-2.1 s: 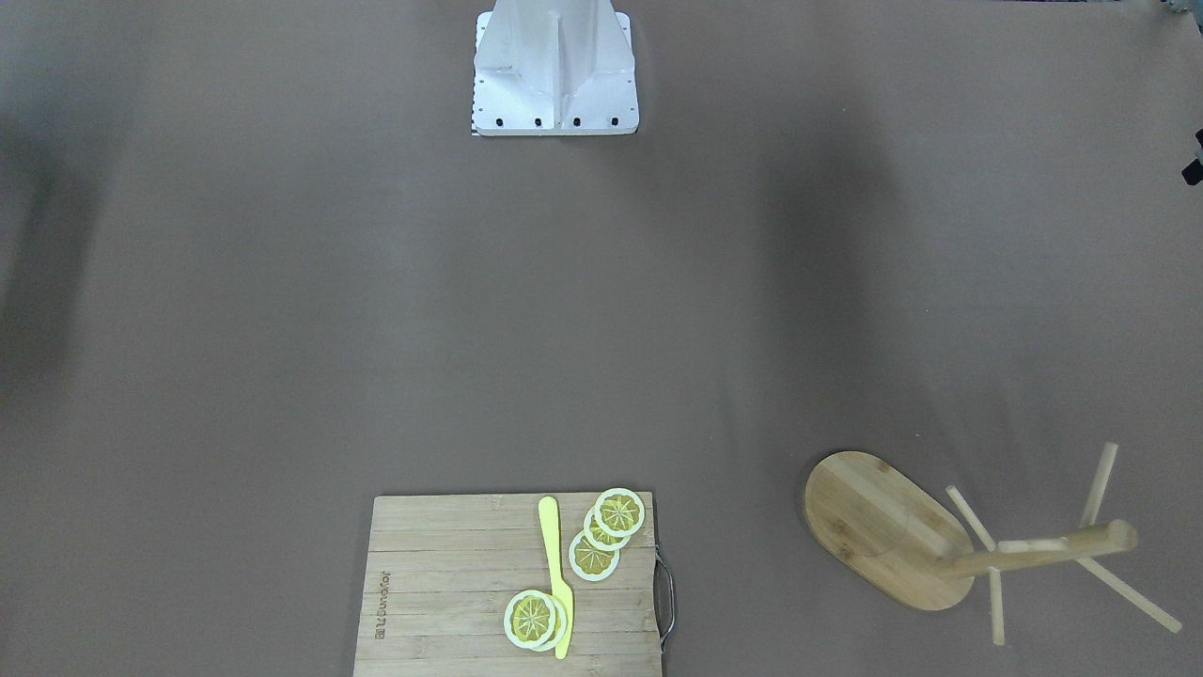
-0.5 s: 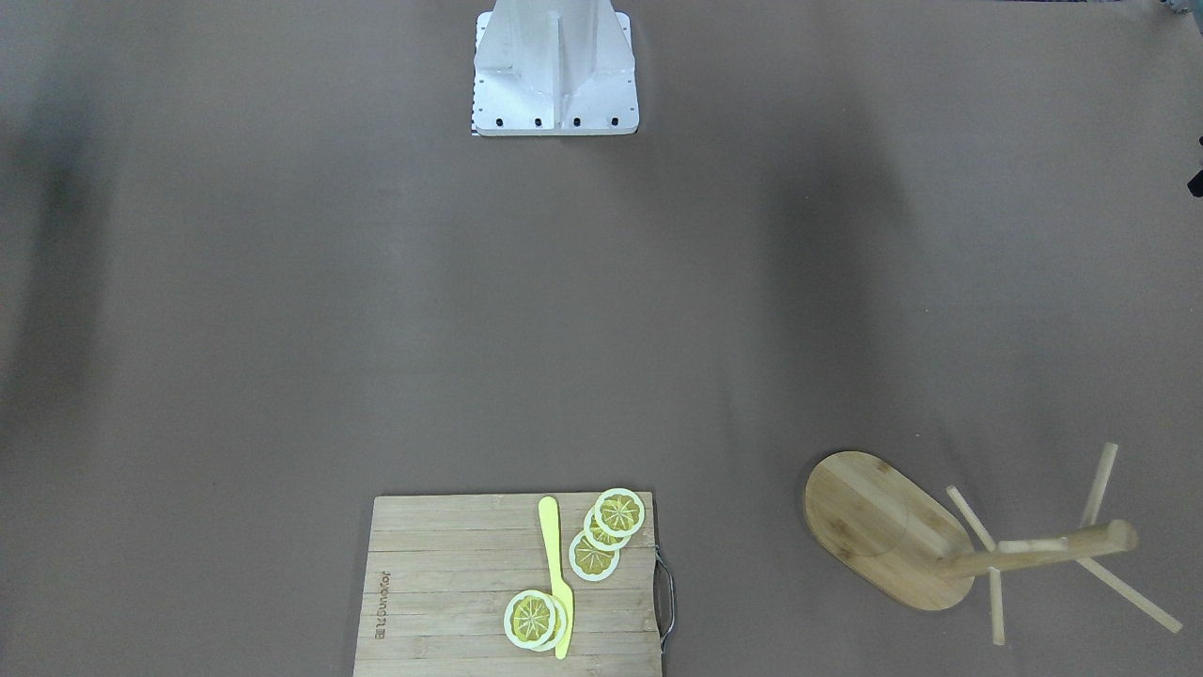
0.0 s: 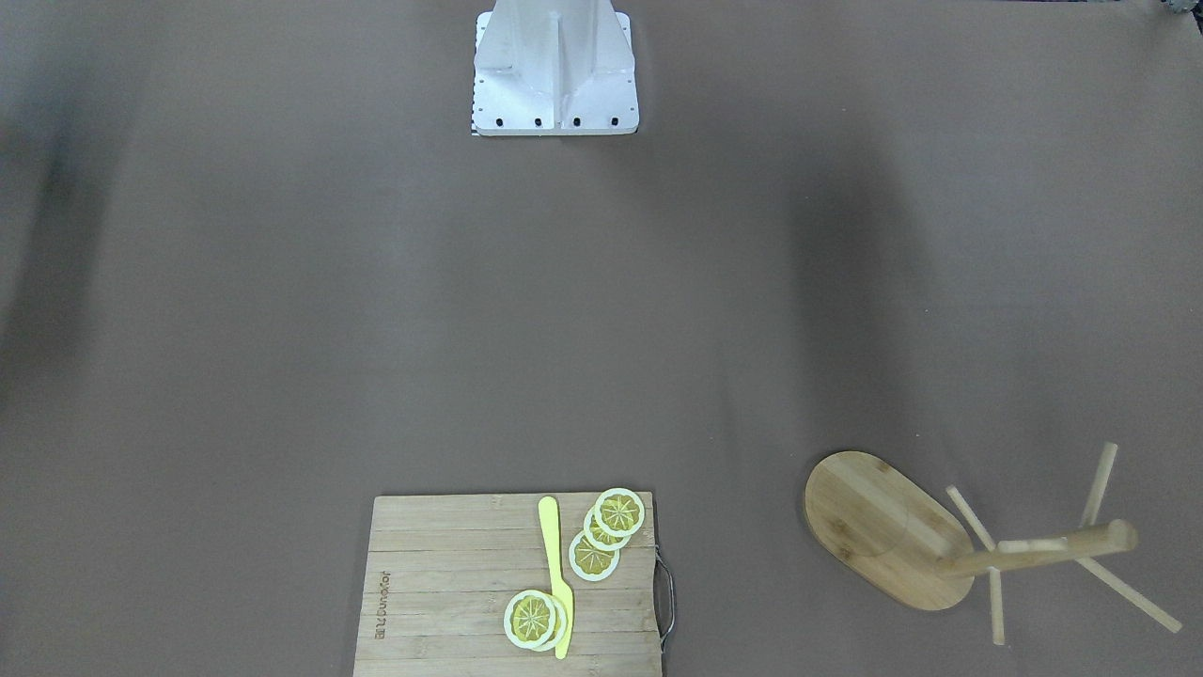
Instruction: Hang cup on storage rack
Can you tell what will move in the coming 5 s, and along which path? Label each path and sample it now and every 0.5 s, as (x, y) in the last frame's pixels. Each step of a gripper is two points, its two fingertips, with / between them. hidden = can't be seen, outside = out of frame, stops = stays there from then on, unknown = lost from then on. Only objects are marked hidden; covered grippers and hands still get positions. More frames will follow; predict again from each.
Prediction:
blue mug: hidden hidden hidden hidden hidden hidden hidden hidden hidden (0, 322) (76, 339)

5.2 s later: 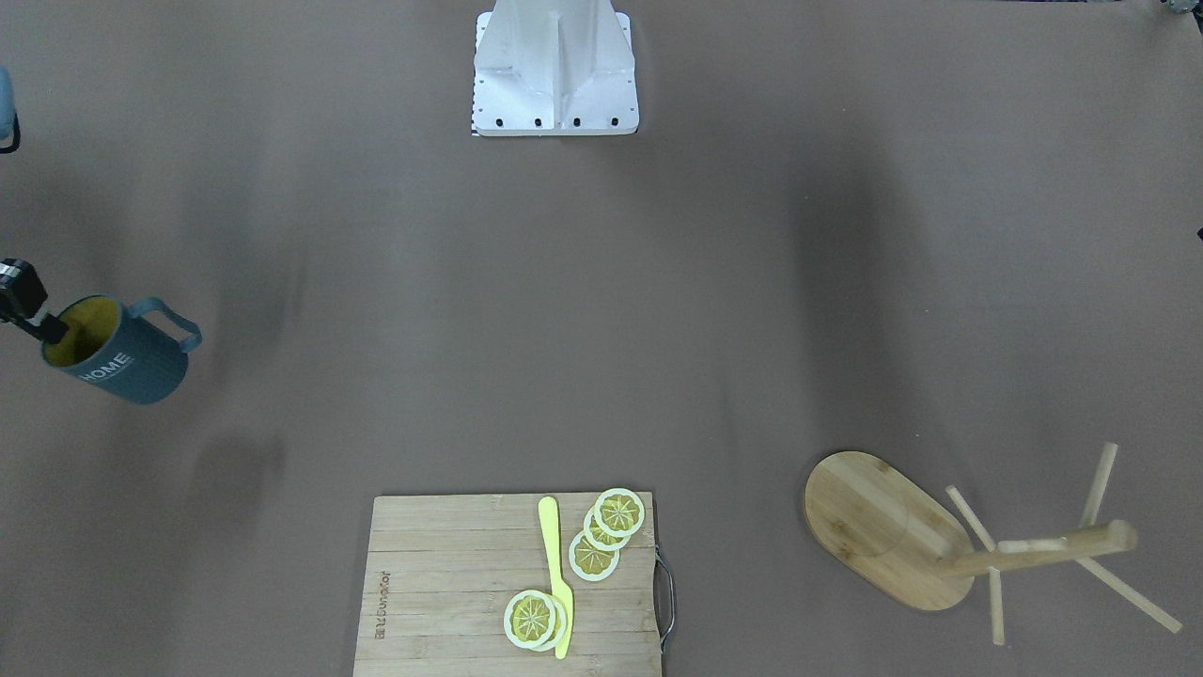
blue mug: (120, 350) (259, 340) (399, 330) (538, 320) (557, 323) (575, 326) (594, 329) stops
robot's left gripper: outside outside outside/(1201, 244) outside/(1201, 244) outside outside outside outside/(1195, 250) (1184, 300)/(1108, 258) (1055, 320)/(986, 274) (902, 345)/(838, 300)
robot's right gripper: (48, 326)/(45, 326) (248, 306)/(245, 305) (402, 279)/(400, 277) (513, 281)/(511, 279) (570, 295)/(569, 293) (576, 289)/(574, 287) (576, 291)/(569, 283) (570, 310)/(531, 277) (450, 330)/(385, 297) (249, 373)/(165, 349) (35, 374)/outside

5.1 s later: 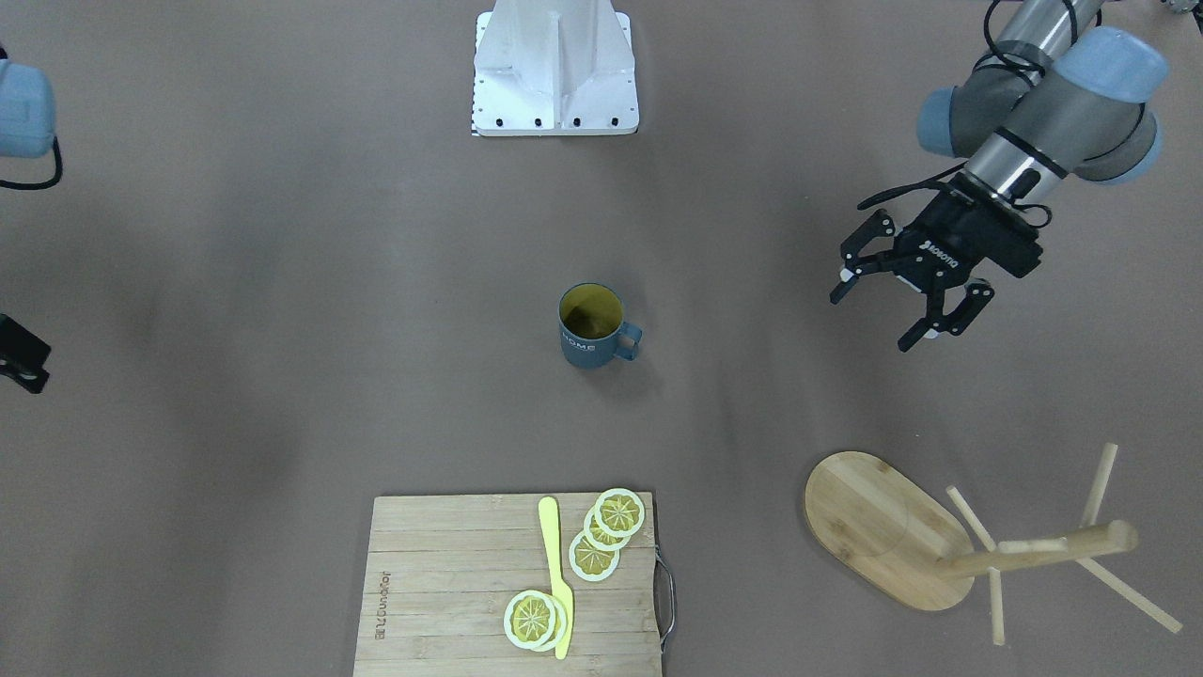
robot's left gripper: (884, 349)/(821, 304) (799, 365)/(738, 324) (741, 366)/(684, 327) (699, 355)/(649, 324) (672, 326)/(625, 298) (665, 328)/(629, 305) (661, 337)/(626, 317) (656, 346)/(622, 326) (654, 352)/(626, 336) (662, 364)/(635, 349) (644, 364)/(617, 348)
robot's right gripper: (4, 372)/outside outside outside outside stops

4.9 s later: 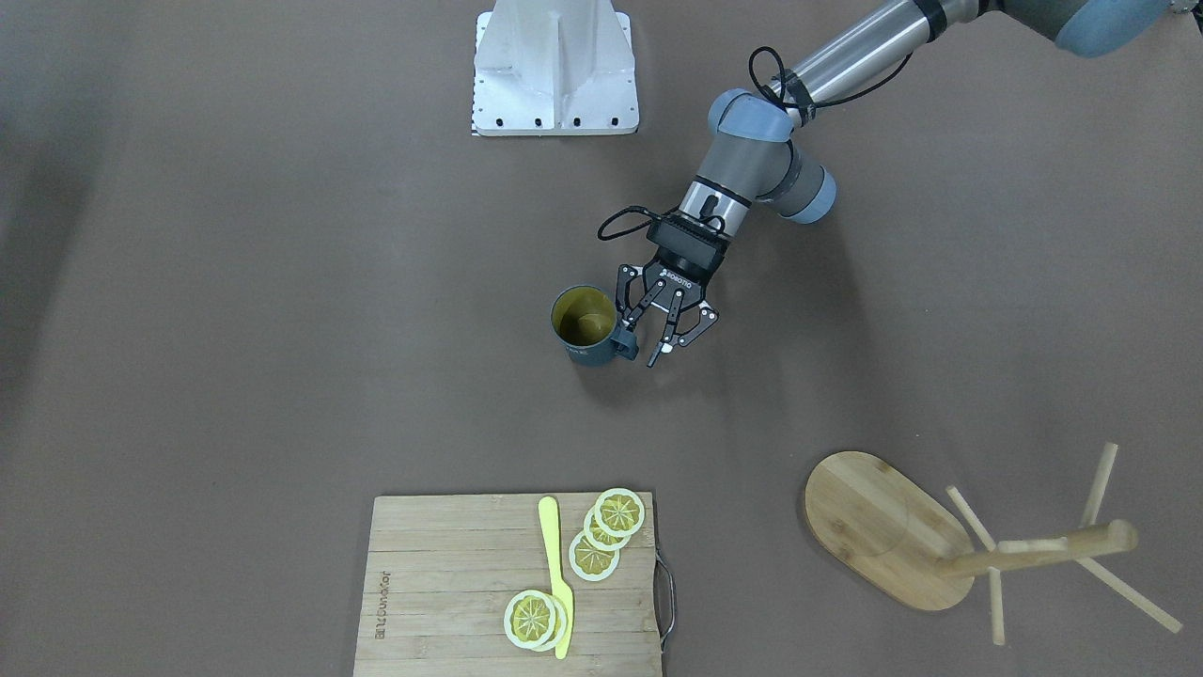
blue mug: (588, 325) (587, 325) (579, 309) (572, 292) (599, 309) (627, 326) (662, 343) (716, 368) (843, 437) (892, 485) (941, 533)
robot's left gripper: (646, 364)/(619, 349) (636, 361)/(615, 349) (615, 345)/(612, 343) (600, 330)/(598, 328) (602, 324)/(600, 322) (635, 341)/(633, 340) (647, 342)/(646, 342) (691, 361)/(692, 362) (778, 425)/(781, 426) (818, 487)/(821, 488) (868, 530)/(873, 531)

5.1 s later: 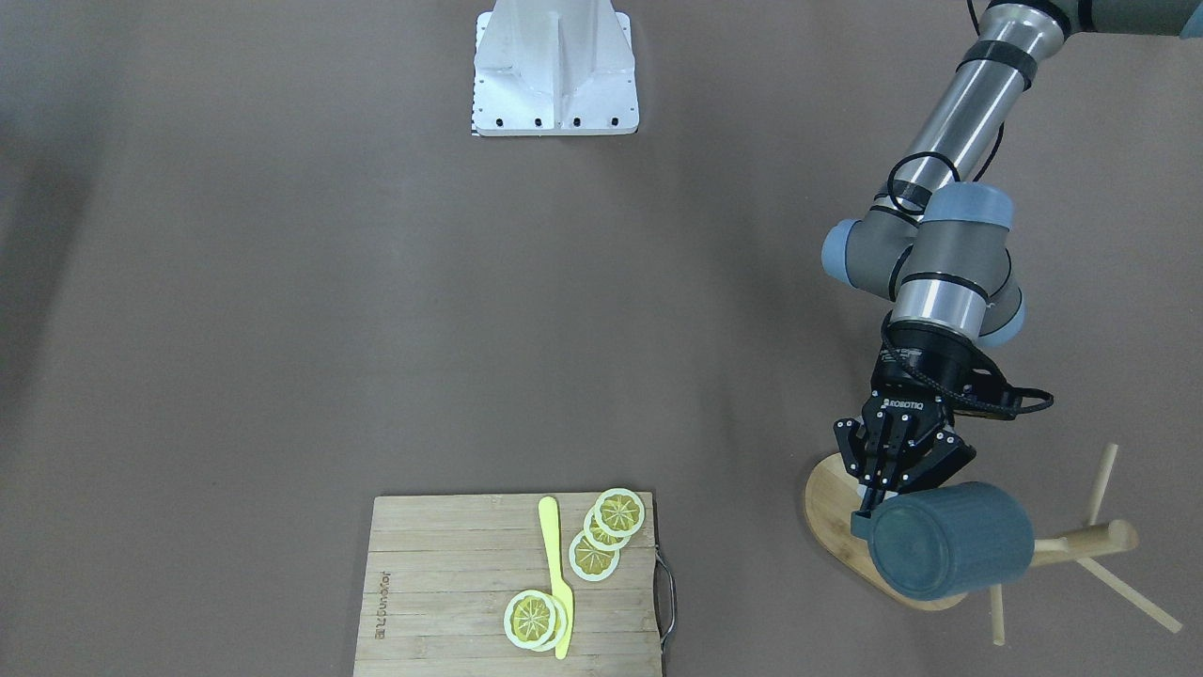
blue mug: (947, 540) (969, 552) (992, 564) (1004, 567) (1009, 562) (1013, 557) (1017, 567) (1020, 577) (1022, 586) (1016, 578) (1010, 569)
robot's left gripper: (872, 533)/(877, 534) (892, 544)/(896, 545) (915, 558)/(920, 559) (924, 555)/(928, 557) (931, 544)/(935, 546) (933, 545)/(937, 546) (932, 546)/(936, 547) (926, 544)/(931, 546) (896, 524)/(966, 547) (888, 500)/(971, 525) (881, 461)/(963, 482)

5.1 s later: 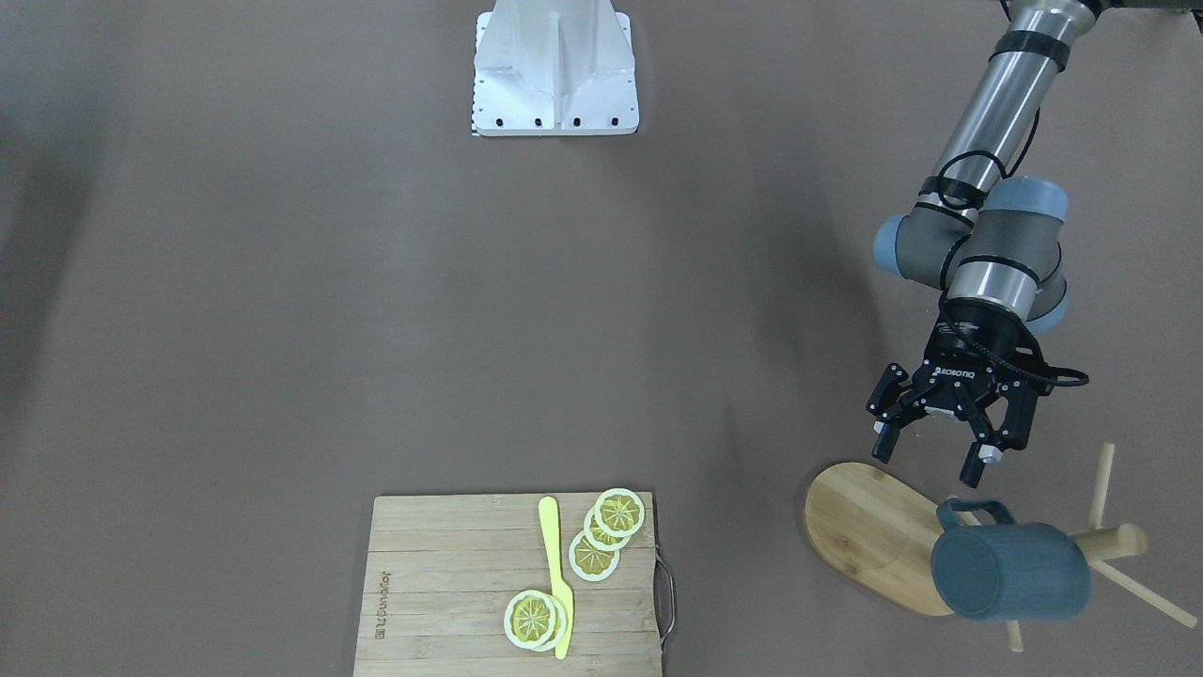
robot's left gripper: (881, 459)/(963, 479) (873, 437)/(954, 458) (866, 358)/(936, 367) (905, 298)/(950, 287) (1046, 307)/(1056, 275) (1154, 348)/(1111, 322) outside/(1155, 321) outside/(1187, 290) outside outside outside

